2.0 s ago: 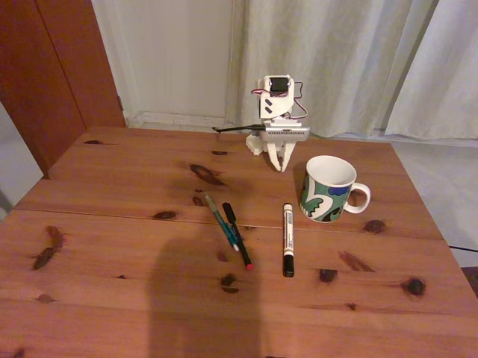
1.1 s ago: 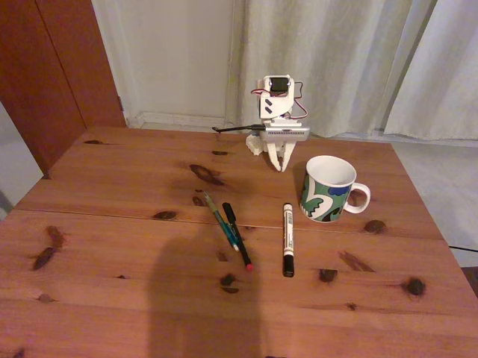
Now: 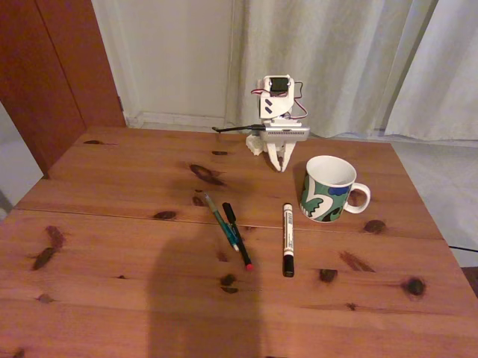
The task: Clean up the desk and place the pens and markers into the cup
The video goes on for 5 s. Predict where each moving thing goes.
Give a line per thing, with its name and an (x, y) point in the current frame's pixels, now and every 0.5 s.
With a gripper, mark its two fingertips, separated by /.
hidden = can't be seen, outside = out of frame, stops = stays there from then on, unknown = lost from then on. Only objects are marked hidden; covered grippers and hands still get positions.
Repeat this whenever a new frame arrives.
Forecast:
gripper: (279, 171)/(279, 171) (279, 171)/(279, 171) (279, 171)/(279, 171) (283, 157)/(283, 157) (282, 159)/(282, 159) (284, 197)/(283, 197) (300, 206)/(299, 206) (297, 222)/(297, 222) (298, 233)/(290, 232) (296, 236)/(285, 234) (294, 234)/(284, 233)

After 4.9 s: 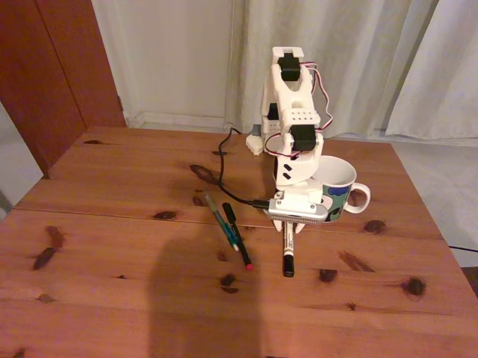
white marker with black cap: (288, 239) (290, 239) (299, 229) (317, 221) (331, 214) (316, 210) (285, 186) (308, 151) (332, 131) (358, 120) (378, 116)
green patterned mug: (332, 189) (332, 189) (333, 189) (343, 187) (352, 185) stops
gripper: (294, 234)/(284, 233) (293, 234)/(289, 233) (302, 226)/(298, 225) (316, 214)/(311, 213) (337, 209)/(332, 209) (309, 214)/(305, 214) (288, 178)/(283, 178) (315, 136)/(310, 137) (321, 145)/(316, 146) (349, 130)/(345, 131) (381, 122)/(378, 124)

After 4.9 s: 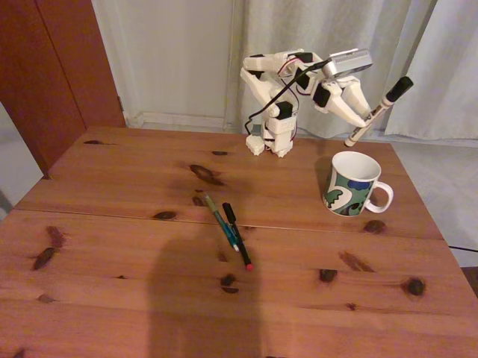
white marker with black cap: (379, 111) (372, 136) (366, 160) (366, 174) (370, 172) stops
gripper: (377, 122)/(373, 124) (374, 145)/(371, 147) (373, 147)/(369, 149) (369, 153)/(362, 157) (348, 143)/(339, 146) (260, 198)/(251, 196) (251, 207)/(243, 205) (237, 206)/(229, 205) (234, 217)/(226, 216) (242, 220)/(235, 220) (241, 220)/(234, 220)

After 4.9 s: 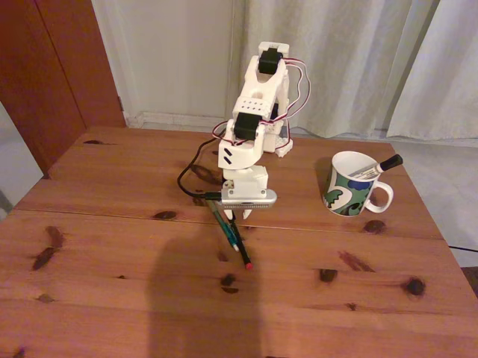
black pen with red end: (238, 235) (238, 232) (238, 229) (237, 222) (249, 194) (306, 152) (355, 125) (354, 136) (367, 133) (368, 140) (379, 138)
teal translucent pen: (222, 222) (222, 223) (222, 223) (191, 205) stops
gripper: (242, 221)/(235, 220) (235, 219)/(227, 218) (235, 219)/(228, 218) (235, 218)/(233, 218) (249, 190)/(247, 189) (310, 164)/(307, 165) (358, 141)/(355, 142) (356, 147)/(353, 149) (364, 147)/(361, 148) (358, 154)/(355, 155) (378, 147)/(375, 148)

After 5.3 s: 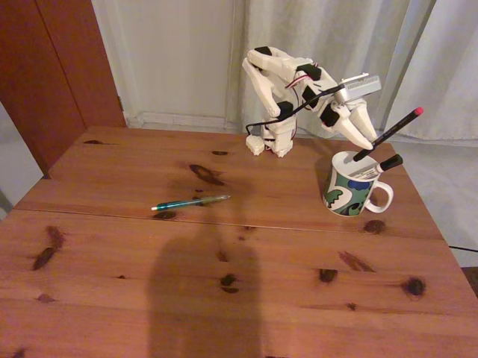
black pen with red end: (387, 135) (373, 161) (370, 165) stops
gripper: (380, 146)/(378, 147) (375, 152)/(371, 154) (369, 141)/(364, 142) (262, 177)/(256, 176) (200, 179)/(194, 178) (165, 162)/(165, 162) (156, 155)/(156, 155) (152, 162)/(152, 162) (168, 163)/(168, 163) (187, 165)/(187, 165) (196, 188)/(196, 188)

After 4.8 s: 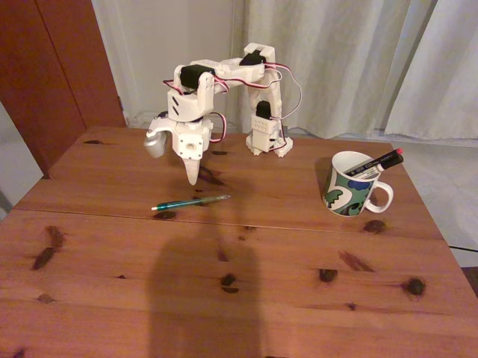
teal translucent pen: (191, 202) (191, 202) (191, 202) (191, 202) (190, 201) (189, 200) (188, 200) (210, 182) (238, 165) (284, 151) (312, 151)
gripper: (194, 186)/(194, 186) (206, 189)/(206, 189) (195, 199)/(195, 194) (198, 203)/(198, 199) (199, 203)/(198, 199) (199, 202)/(198, 201) (197, 201)/(197, 199) (205, 185)/(204, 183) (252, 168)/(250, 167) (300, 155)/(297, 156) (323, 160)/(320, 161)

